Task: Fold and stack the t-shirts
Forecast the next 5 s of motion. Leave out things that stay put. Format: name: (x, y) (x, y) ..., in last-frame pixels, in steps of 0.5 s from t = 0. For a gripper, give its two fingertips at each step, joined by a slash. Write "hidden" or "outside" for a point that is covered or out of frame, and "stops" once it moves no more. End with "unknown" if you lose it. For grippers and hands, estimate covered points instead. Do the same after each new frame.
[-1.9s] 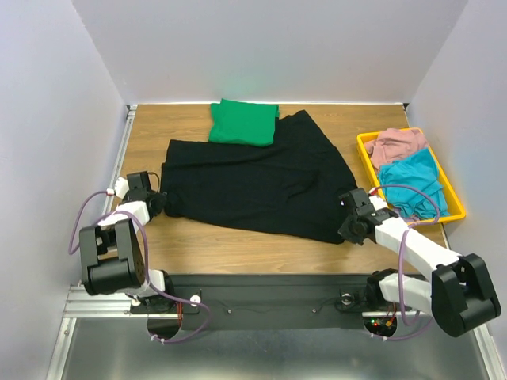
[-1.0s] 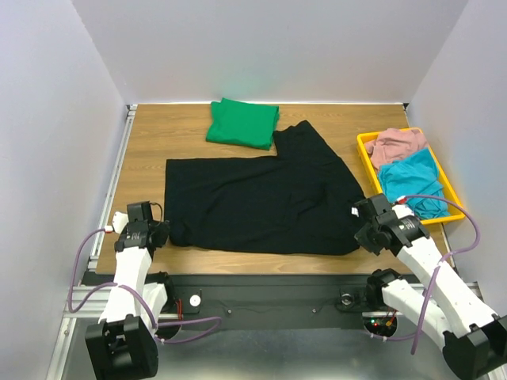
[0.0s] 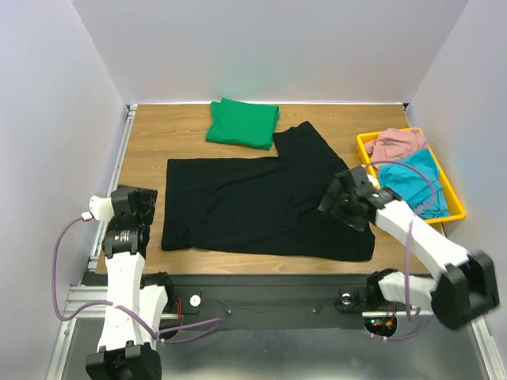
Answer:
robot's left gripper: (147, 219)/(152, 192) (154, 210)/(163, 185) (152, 206)/(161, 181) (150, 206)/(161, 182) (151, 206)/(163, 182) (152, 206)/(165, 183) (152, 206)/(165, 182) (153, 205)/(166, 182) (159, 199)/(172, 177) (164, 196)/(177, 175) (160, 175)/(176, 156)
robot's right gripper: (320, 211)/(344, 224) (290, 199)/(313, 207) (278, 185)/(300, 193) (274, 179)/(299, 182) (279, 188)/(290, 188) (288, 187)/(288, 187) (277, 187)/(277, 187) (259, 184)/(284, 183) (296, 195)/(322, 200) (312, 220)/(335, 232) (315, 221)/(338, 235)

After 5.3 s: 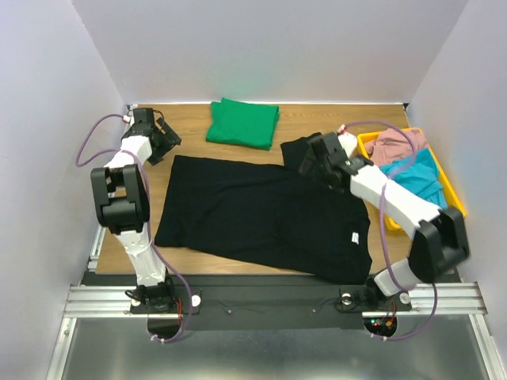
robot's left gripper: (163, 158)/(180, 143) (174, 158)/(186, 151) (176, 161)/(182, 157) (180, 160)/(180, 160) stops
robot's right gripper: (307, 170)/(332, 181) (307, 139)/(330, 147) (306, 129)/(329, 136) (302, 123)/(324, 128) (307, 125)/(318, 127) (318, 130)/(318, 130) (320, 118)/(326, 119) (313, 129)/(326, 131) (318, 135)/(321, 136) (321, 135)/(321, 135) (334, 154)/(334, 154)

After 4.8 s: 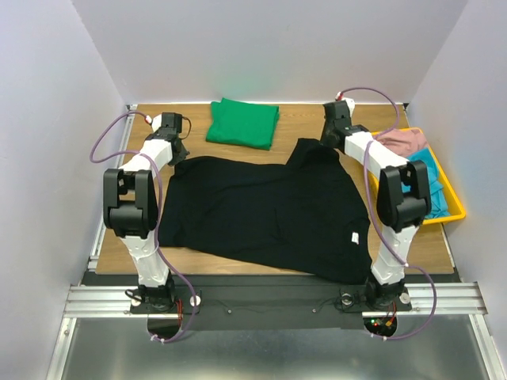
black t-shirt: (274, 213) (270, 217) (269, 222) (268, 226) (268, 228) (268, 229) (268, 229) (268, 229) (267, 229) (261, 229) (258, 229)
robot's left gripper: (179, 160)/(179, 160) (178, 165)/(178, 165) (172, 169)/(172, 169) (165, 175)/(165, 175) (165, 179)/(165, 179) (164, 180)/(164, 180) (148, 198)/(166, 180) (152, 185)/(170, 165) (173, 194)/(192, 179) (163, 194)/(181, 178) (161, 195)/(180, 178)
robot's right gripper: (329, 141)/(329, 141) (341, 169)/(341, 169) (337, 191)/(337, 191) (336, 212)/(336, 212) (326, 228)/(326, 228) (318, 237)/(318, 237) (302, 251)/(326, 251) (295, 236)/(320, 236) (286, 246)/(309, 246) (281, 261)/(295, 257) (282, 247)/(301, 242)

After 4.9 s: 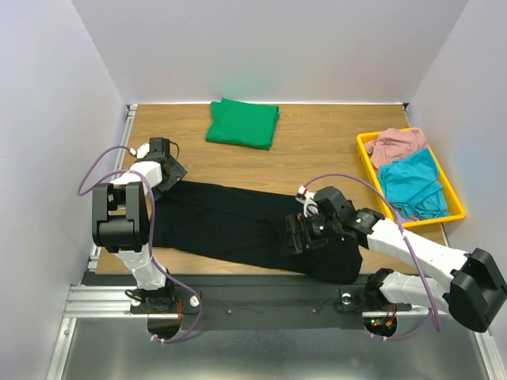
black t-shirt: (258, 229) (257, 230) (257, 230) (257, 230) (257, 230) (257, 230) (257, 230) (257, 230) (257, 230) (257, 226) (258, 215)
robot's left gripper: (161, 195)/(180, 178) (161, 196)/(179, 180) (161, 196)/(179, 180) (160, 196)/(179, 180) (160, 197)/(179, 181) (160, 198)/(179, 182) (160, 198)/(179, 182) (160, 198)/(179, 182) (145, 197)/(163, 178) (172, 181)/(192, 164) (188, 200)/(209, 187)
robot's right gripper: (281, 254)/(298, 248) (280, 248)/(302, 245) (270, 250)/(289, 247) (246, 268)/(262, 259) (253, 242)/(275, 233) (282, 245)/(306, 244) (267, 251)/(289, 248) (238, 267)/(259, 258) (246, 247)/(267, 238) (292, 232)/(316, 237) (297, 201)/(320, 207)

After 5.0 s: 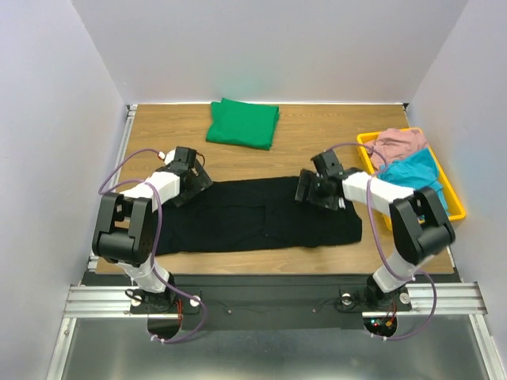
black t-shirt: (258, 215) (267, 200) (279, 189) (283, 185) (283, 185) (283, 185) (281, 187) (273, 196) (283, 184) (287, 177) (290, 173)
robot's left gripper: (188, 200)/(209, 187) (212, 219)/(233, 207) (220, 234)/(243, 225) (188, 220)/(210, 205) (190, 231)/(208, 216) (204, 219)/(211, 214) (208, 220)/(208, 220) (197, 217)/(197, 217) (217, 191)/(217, 191) (241, 158)/(241, 158) (254, 151)/(254, 151)
robot's right gripper: (297, 201)/(320, 207) (297, 149)/(317, 150) (307, 139)/(327, 135) (282, 152)/(304, 142) (243, 263)/(259, 240) (252, 268)/(265, 252) (256, 263)/(256, 263) (244, 272)/(244, 272) (262, 237)/(262, 237) (287, 208)/(287, 208) (301, 193)/(301, 193)

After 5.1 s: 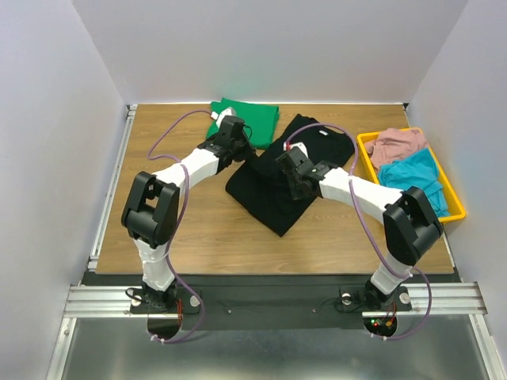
black t-shirt: (291, 173) (291, 171) (291, 171) (291, 171) (292, 169) (293, 168) (294, 167) (295, 167) (290, 174) (265, 203) (264, 203)
robot's left gripper: (255, 150)/(255, 150) (257, 150)/(264, 147) (242, 153)/(266, 146) (202, 178)/(225, 166) (200, 178)/(222, 165) (211, 185)/(232, 174) (229, 190)/(246, 182) (242, 183)/(243, 182) (236, 193)/(236, 193) (202, 214)/(202, 214) (198, 204)/(198, 203)
robot's right gripper: (302, 192)/(302, 192) (307, 189)/(310, 189) (291, 184)/(316, 178) (271, 181)/(293, 169) (289, 155)/(313, 153) (289, 160)/(314, 158) (265, 220)/(287, 207) (271, 228)/(287, 218) (281, 233)/(281, 233) (250, 269)/(250, 269) (250, 256)/(250, 256)

